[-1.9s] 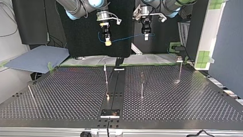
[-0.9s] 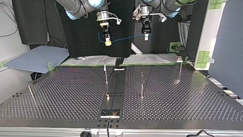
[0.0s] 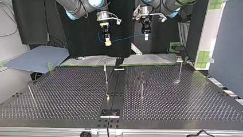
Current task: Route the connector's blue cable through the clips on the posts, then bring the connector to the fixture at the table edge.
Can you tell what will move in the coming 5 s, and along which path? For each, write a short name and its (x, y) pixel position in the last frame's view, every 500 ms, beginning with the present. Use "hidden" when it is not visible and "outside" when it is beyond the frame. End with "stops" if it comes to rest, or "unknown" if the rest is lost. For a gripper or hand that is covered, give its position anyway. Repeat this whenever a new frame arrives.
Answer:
blue cable with connector: (125, 38) (125, 38) (125, 38) (125, 38) (125, 38) (125, 38) (125, 38) (126, 35) (127, 33) (127, 37) (126, 42)
robot's left gripper: (146, 40) (146, 40) (146, 40) (146, 40) (146, 40) (147, 38) (147, 37) (147, 37) (147, 37) (149, 37) (151, 43)
robot's right gripper: (109, 43) (109, 43) (109, 43) (109, 43) (109, 43) (109, 43) (108, 43) (112, 42) (113, 37) (112, 41) (110, 47)

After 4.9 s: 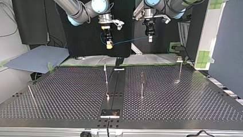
blue cable with connector: (127, 41) (124, 49) (122, 55) (122, 60) (122, 66) (122, 68) (123, 70) (122, 71) (122, 72) (121, 77) (120, 78)
robot's left gripper: (150, 41) (152, 50) (156, 57) (154, 63) (154, 71) (155, 75) (157, 78) (158, 81) (156, 83) (157, 86) (158, 87)
robot's right gripper: (110, 46) (105, 53) (99, 58) (99, 63) (98, 68) (97, 70) (96, 71) (96, 73) (95, 74) (90, 78) (86, 81)

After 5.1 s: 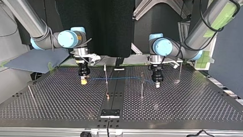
robot's left gripper: (158, 87) (157, 86) (153, 84) (150, 80) (150, 74) (148, 72) (144, 71) (143, 70) (142, 70) (140, 67) (131, 69)
robot's right gripper: (86, 81) (86, 80) (87, 80) (87, 79) (88, 79) (88, 79) (89, 79) stops

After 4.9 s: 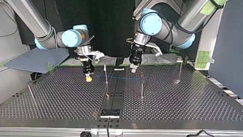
blue cable with connector: (118, 78) (118, 77) (118, 77) (118, 77) (118, 77) (118, 77) (118, 76) (119, 73) (118, 68) (119, 65) (119, 62)
robot's left gripper: (133, 69) (123, 72) (126, 75) (129, 78) (131, 82) (129, 82) (131, 82) (130, 78) (129, 73) (128, 70) (128, 65)
robot's right gripper: (90, 78) (91, 78) (91, 77) (92, 77) (92, 77) (92, 77) (92, 76) (92, 75) (93, 71) (93, 66) (94, 63)

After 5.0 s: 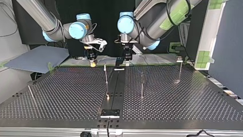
blue cable with connector: (119, 62) (118, 59) (117, 58) (114, 59) (113, 60) (111, 62) (110, 63) (108, 64) stops
robot's left gripper: (128, 65) (124, 62) (123, 59) (122, 60) (120, 60) (120, 62) (118, 63) (118, 64) (116, 65) (113, 63) (114, 64)
robot's right gripper: (94, 63) (94, 59) (92, 58) (87, 60) (85, 60) (81, 62) (79, 63) (76, 63) stops

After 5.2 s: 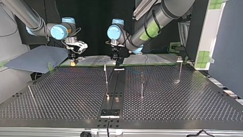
blue cable with connector: (107, 64) (106, 66) (105, 68) stops
robot's left gripper: (114, 64) (114, 66) (115, 72) (116, 73) (116, 72) (112, 70) (109, 65) (108, 61) (108, 57) stops
robot's right gripper: (75, 63) (73, 63) (71, 64) (70, 66) (71, 66) (72, 65) stops

